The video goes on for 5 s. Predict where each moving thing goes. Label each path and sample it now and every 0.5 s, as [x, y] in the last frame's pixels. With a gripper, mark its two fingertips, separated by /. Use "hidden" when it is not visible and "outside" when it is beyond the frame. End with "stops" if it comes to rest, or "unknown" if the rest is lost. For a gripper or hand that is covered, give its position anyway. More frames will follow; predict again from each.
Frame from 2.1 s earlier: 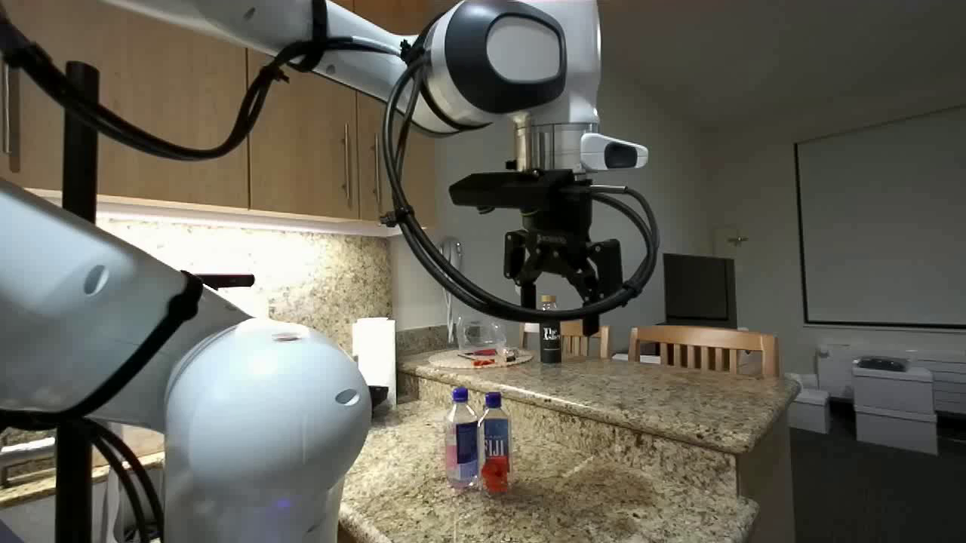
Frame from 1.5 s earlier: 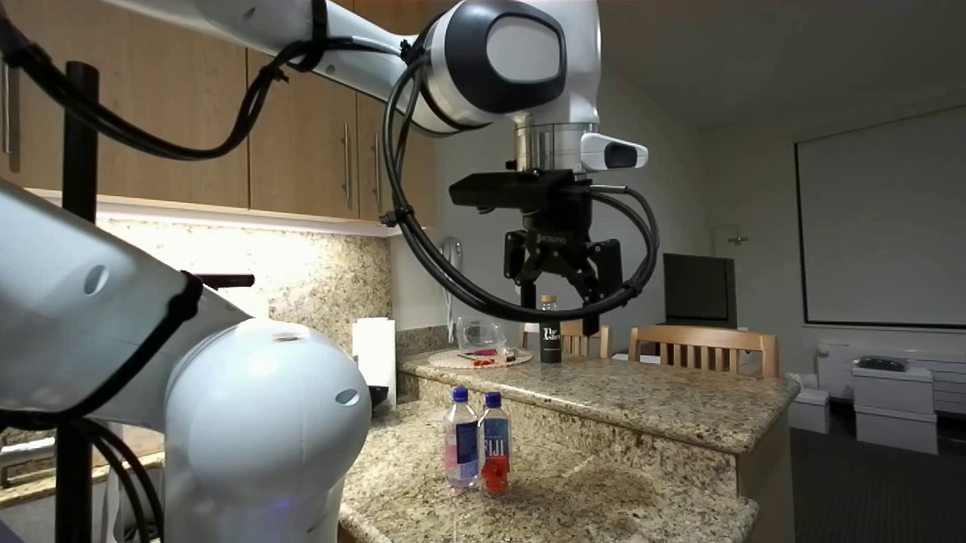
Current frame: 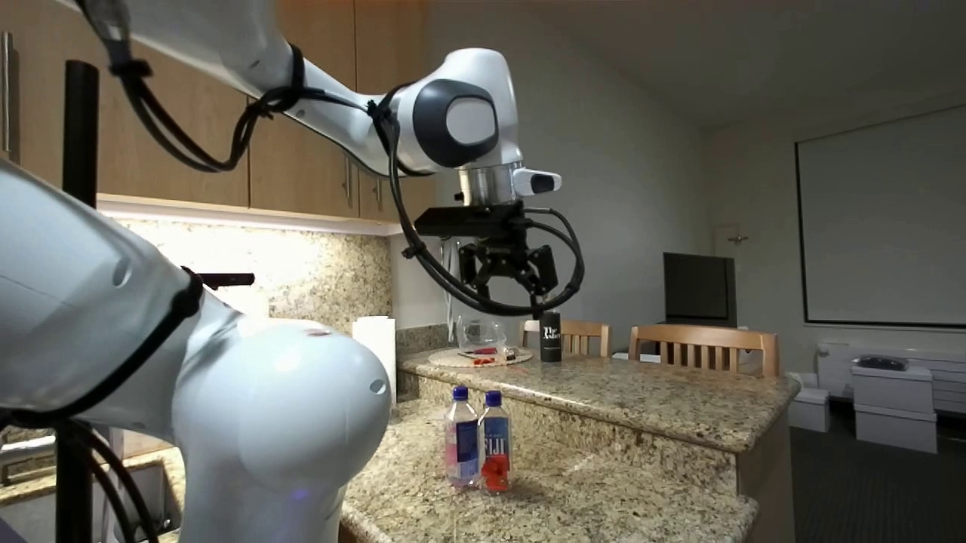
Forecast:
gripper: [536, 319]/[488, 313] [511, 317]/[467, 316] [507, 347]/[464, 346] [505, 346]/[463, 343] [481, 360]/[435, 353] [472, 352]/[423, 347] [472, 352]/[423, 348] [472, 352]/[423, 348] [480, 351]/[433, 347] [502, 373]/[461, 369] [515, 402]/[479, 394]

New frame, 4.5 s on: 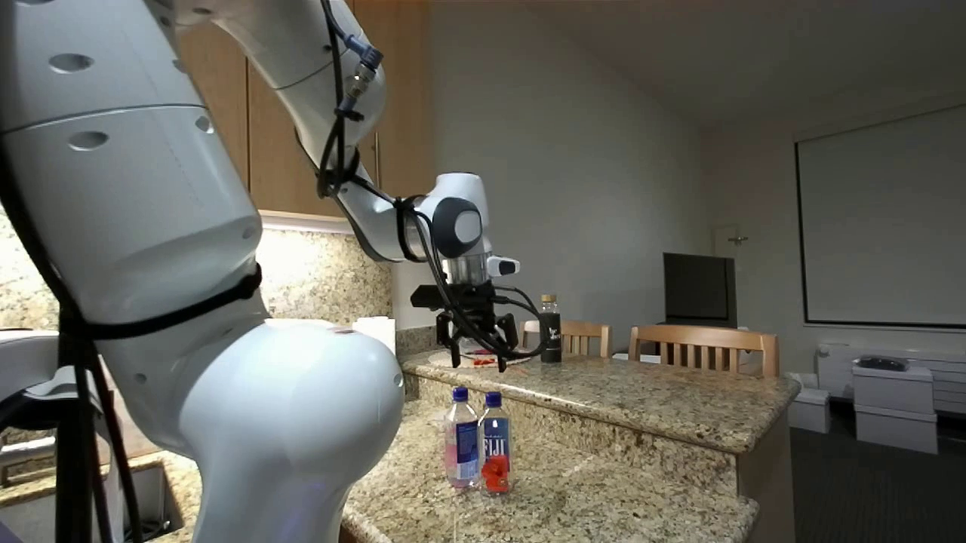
Fiji water bottle with blue cap: [494, 446] [494, 446] [493, 447] [487, 449] [485, 451] [485, 451] [485, 451] [485, 450] [488, 437] [490, 423] [492, 411]
gripper: [501, 371]/[459, 367] [515, 401]/[479, 393] [508, 415]/[484, 408] [499, 410]/[493, 408] [498, 411]/[491, 409] [503, 406]/[479, 400] [497, 410]/[467, 403] [487, 415]/[474, 412] [487, 415]/[473, 411] [490, 403]/[476, 400] [495, 377]/[482, 374]

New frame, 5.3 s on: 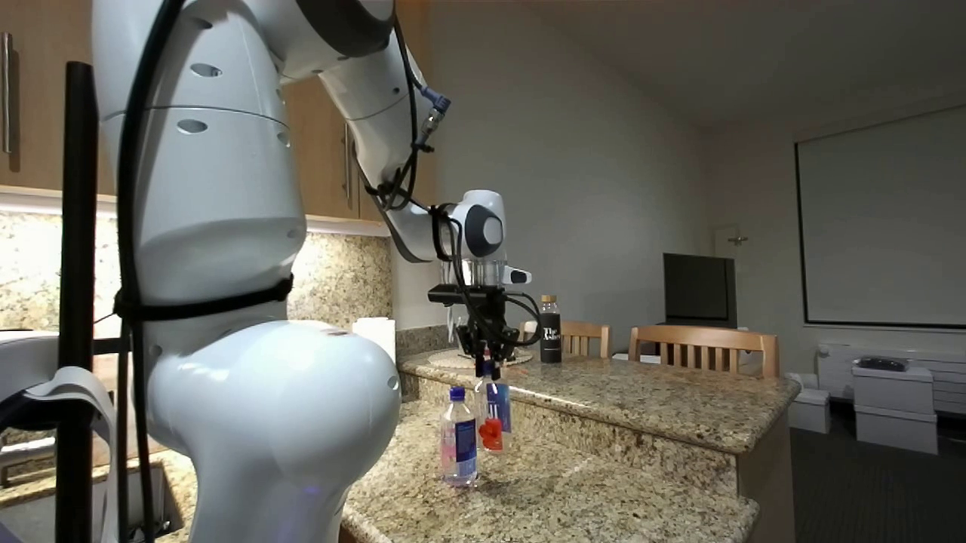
Fiji water bottle with blue cap: [492, 410] [515, 391] [519, 387] [525, 389] [530, 393] [536, 400] [544, 411] [551, 419] stops
gripper: [495, 379]/[482, 377] [515, 361]/[502, 360] [521, 359]/[508, 358] [525, 358]/[513, 357] [529, 362]/[520, 360] [528, 361]/[519, 359] [533, 368]/[524, 366] [553, 391]/[545, 388] [556, 390]/[548, 387] [548, 388]/[539, 385] [545, 388]/[535, 385]

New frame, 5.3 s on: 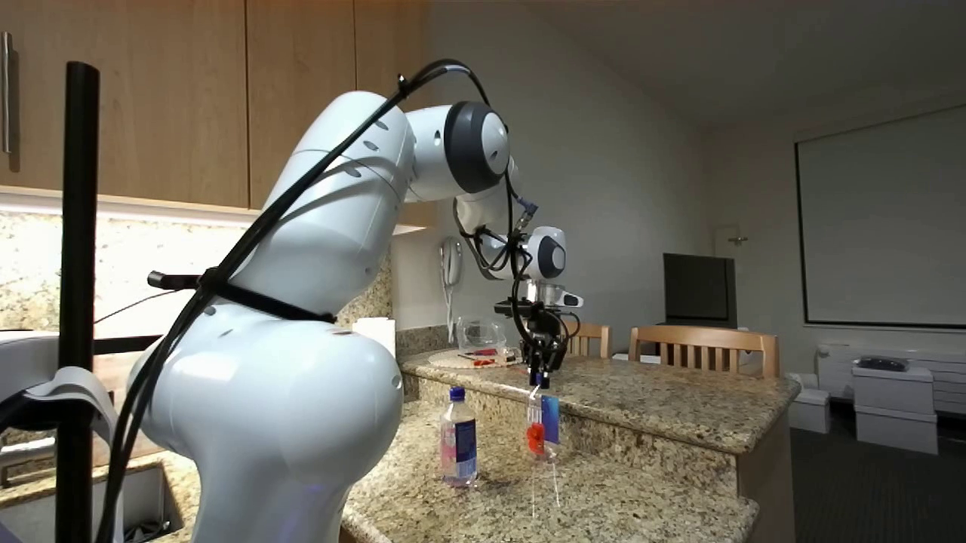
gripper: [545, 388]/[535, 385] [548, 387]/[530, 382] [548, 372]/[524, 366] [516, 359]/[488, 355] [481, 384]/[450, 377] [480, 386]/[449, 378] [457, 382]/[440, 367] [436, 380]/[433, 362] [453, 347]/[456, 329] [443, 349]/[458, 338] [415, 367]/[440, 362]

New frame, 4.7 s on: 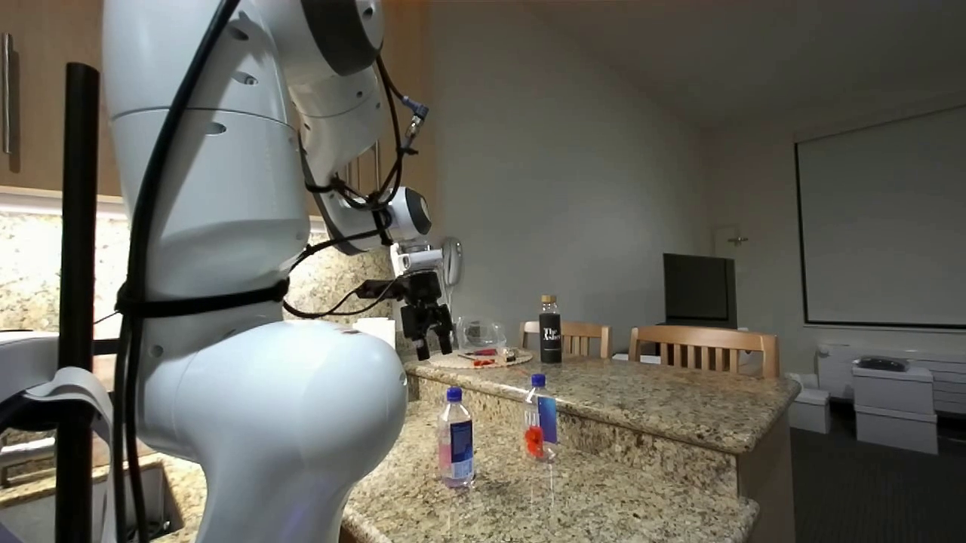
gripper: [426, 359]/[448, 353] [423, 372]/[447, 362] [442, 389]/[465, 372] [447, 387]/[470, 368] [444, 395]/[468, 377] [443, 407]/[464, 393] [447, 405]/[456, 400] [447, 398]/[453, 395] [441, 399]/[459, 391] [443, 396]/[468, 387] [452, 397]/[465, 393]

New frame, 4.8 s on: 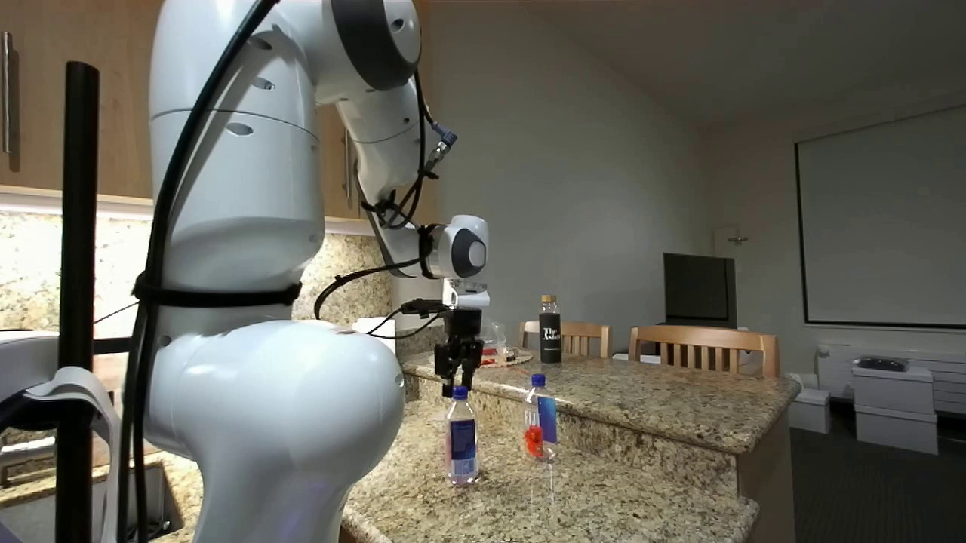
Fiji water bottle with blue cap: [462, 437] [461, 437] [460, 436] [465, 422] [467, 414] [468, 409] [475, 411] [493, 409] [502, 402] [496, 403] [494, 406]
gripper: [448, 396]/[466, 390] [456, 398]/[464, 395] [456, 398]/[464, 395] [461, 385]/[467, 381] [464, 374]/[467, 370] [465, 374]/[467, 370] [471, 376]/[470, 372] [499, 375]/[493, 372] [514, 366]/[503, 363] [508, 371]/[495, 368] [506, 371]/[493, 369]

